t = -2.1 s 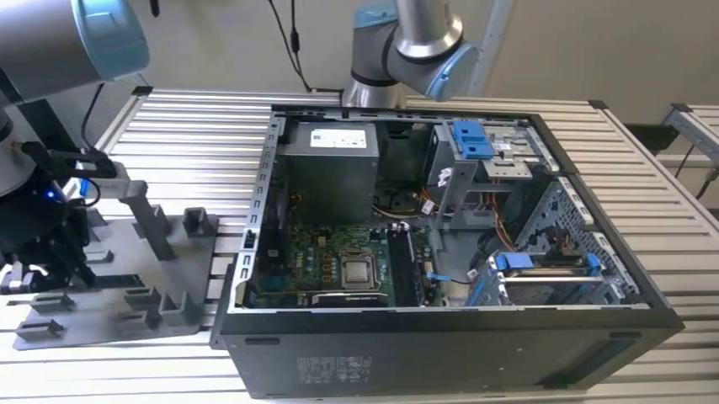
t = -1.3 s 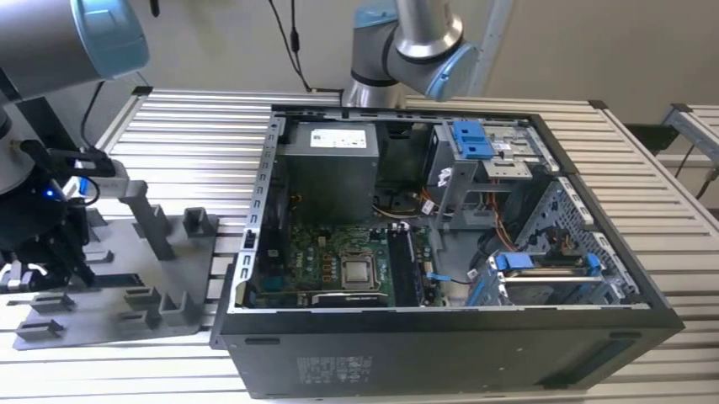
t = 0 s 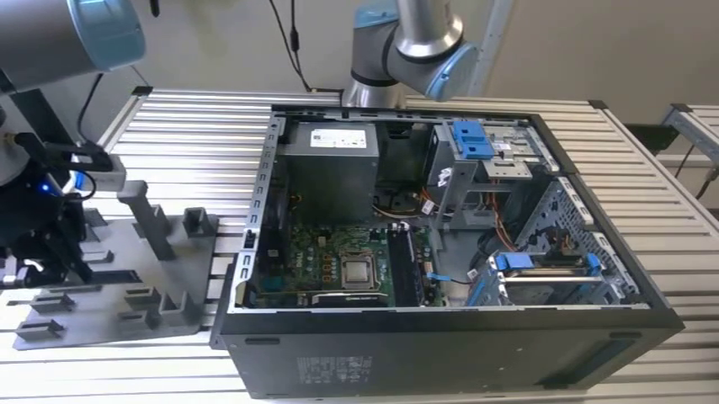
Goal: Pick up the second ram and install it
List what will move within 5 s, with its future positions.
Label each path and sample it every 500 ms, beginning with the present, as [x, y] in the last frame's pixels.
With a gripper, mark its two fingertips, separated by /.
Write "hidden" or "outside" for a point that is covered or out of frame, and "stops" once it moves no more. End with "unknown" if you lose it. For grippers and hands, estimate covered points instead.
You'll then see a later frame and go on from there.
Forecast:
RAM stick: [82, 279] [79, 276] [77, 273] [76, 272] [75, 270] [74, 269] [72, 268] [71, 266] [70, 265] stops
gripper: [81, 279]/[79, 282] [78, 275]/[76, 278] [75, 272]/[73, 275] [73, 271]/[72, 274] [72, 269]/[70, 272] [71, 268]/[69, 271] [69, 266]/[68, 270] [68, 265]/[67, 268] stops

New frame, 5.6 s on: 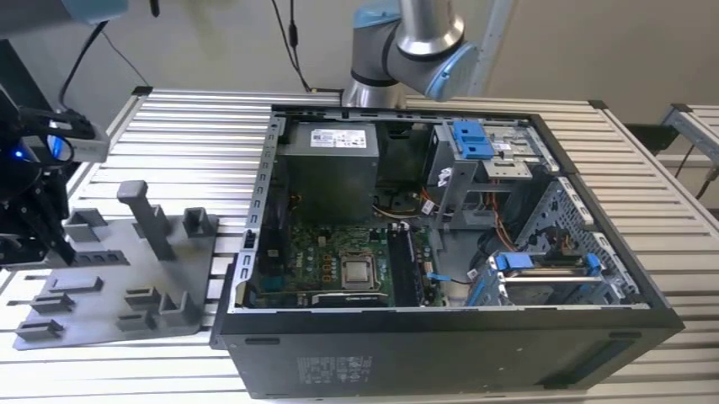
RAM stick: [65, 260] [64, 259] [63, 258] [61, 257] [60, 255] [57, 251] [54, 248] [51, 245] [48, 242] [46, 240] [45, 237]
gripper: [63, 260]/[62, 263] [62, 259]/[60, 262] [61, 258]/[59, 261] [59, 256]/[58, 259] [58, 254]/[56, 257] [56, 252]/[54, 255] [53, 249]/[51, 252] [49, 244]/[47, 247] [46, 241]/[44, 244] [43, 238]/[41, 241] [41, 236]/[39, 239]

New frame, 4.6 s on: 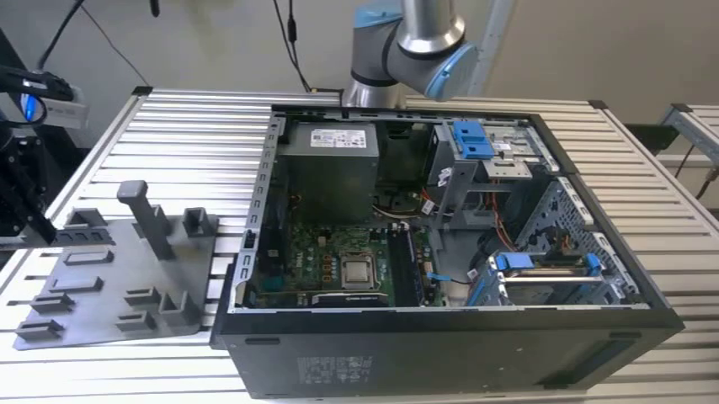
RAM stick: [46, 239] [44, 237] [43, 234] [42, 232] [38, 228] [35, 223] [30, 218] [24, 213] [18, 208] [12, 203] [9, 197]
gripper: [43, 238]/[41, 241] [41, 236]/[39, 239] [39, 234]/[37, 237] [37, 231]/[35, 235] [33, 227]/[31, 230] [29, 223]/[27, 226] [24, 217]/[22, 220] [20, 212]/[17, 215] [15, 207]/[12, 210] [10, 202]/[8, 205] [5, 196]/[3, 199]

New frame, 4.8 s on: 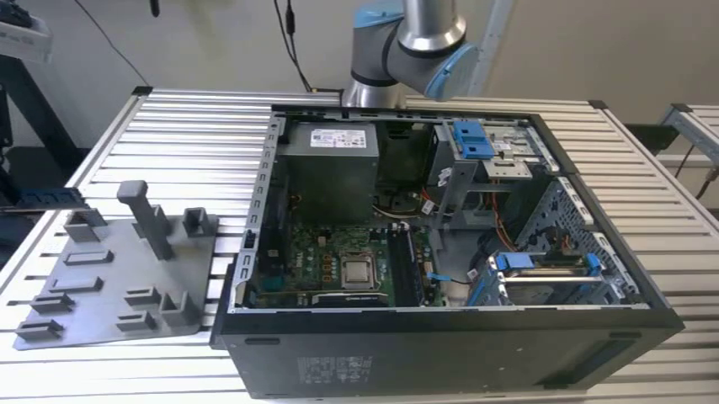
RAM stick: [11, 200] [6, 194] [3, 189] [0, 184] [0, 183] [0, 180] [0, 174] [0, 167] [0, 165] [5, 165] [19, 166]
gripper: [7, 199]/[5, 202] [2, 192]/outside outside outside outside outside outside outside outside outside [16, 164]/[13, 167]

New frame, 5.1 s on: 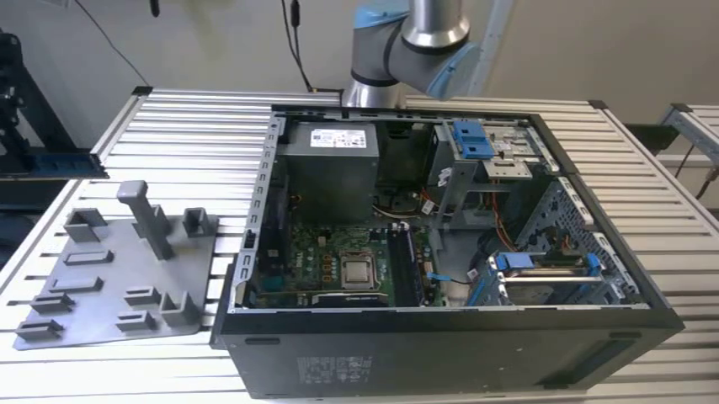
RAM stick: [21, 166] [36, 166] [49, 166] [63, 166] [78, 167] [92, 167] [108, 167] [122, 167] [135, 167] [148, 167] [160, 167]
gripper: [19, 164]/[16, 167] [34, 164]/[32, 167] [48, 164]/[46, 167] [60, 164]/[58, 167] [73, 164]/[71, 167] [91, 164]/[89, 167] [109, 164]/[107, 168] [125, 164]/[123, 168] [138, 165]/[137, 168] [151, 165]/[149, 168] [163, 165]/[161, 168]

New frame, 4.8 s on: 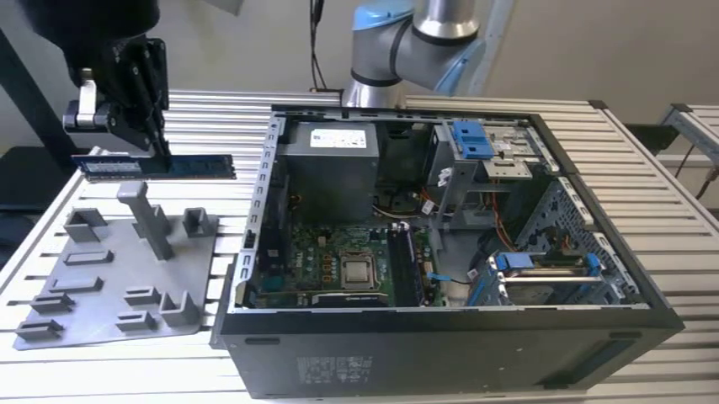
RAM stick: [155, 167] [167, 167] [182, 167] [201, 167] [219, 167] [238, 167] [256, 167] [273, 167] [290, 167] [303, 167] [313, 167]
gripper: [158, 165]/[157, 168] [169, 165]/[168, 168] [182, 165]/[181, 168] [202, 165]/[202, 168] [223, 165]/[222, 168] [241, 165]/[241, 168] [259, 165]/[259, 168] [276, 165]/[275, 168] [292, 165]/[292, 168] [307, 165]/[307, 168] [320, 165]/[320, 168]

